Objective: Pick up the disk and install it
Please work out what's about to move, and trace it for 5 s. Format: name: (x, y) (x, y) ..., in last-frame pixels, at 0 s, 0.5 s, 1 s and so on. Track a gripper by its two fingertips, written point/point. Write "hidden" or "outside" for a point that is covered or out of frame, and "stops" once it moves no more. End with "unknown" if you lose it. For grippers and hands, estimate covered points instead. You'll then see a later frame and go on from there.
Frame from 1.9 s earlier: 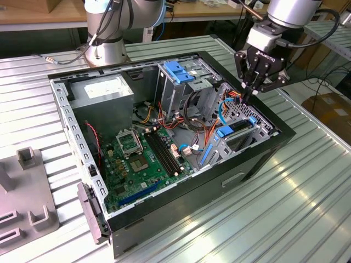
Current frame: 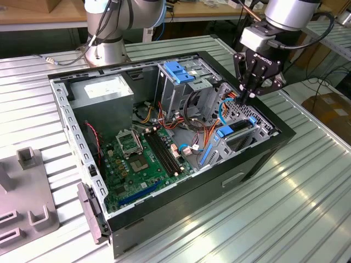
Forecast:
black SATA power cable connector: (241, 102) (242, 103) (242, 104) (242, 105) (243, 107) (244, 109) (244, 111) (245, 112) (245, 113) stops
gripper: (243, 99)/(245, 100) (243, 99)/(245, 101) (243, 99)/(245, 101) (245, 101)/(247, 103) (246, 103)/(248, 105) (245, 104)/(247, 106) (247, 107)/(249, 108) (247, 107)/(249, 109) (247, 109)/(249, 111) stops

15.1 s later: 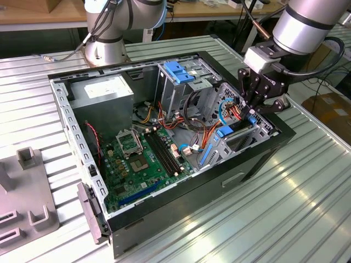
gripper: (246, 114)/(246, 114) (246, 113)/(246, 114) (248, 110)/(248, 110) (249, 108)/(249, 108) (250, 105)/(250, 105) (249, 101)/(249, 101) (244, 96)/(244, 96) (239, 94)/(239, 94) (238, 94)/(238, 94) (240, 96)/(240, 96) (239, 96)/(242, 98)

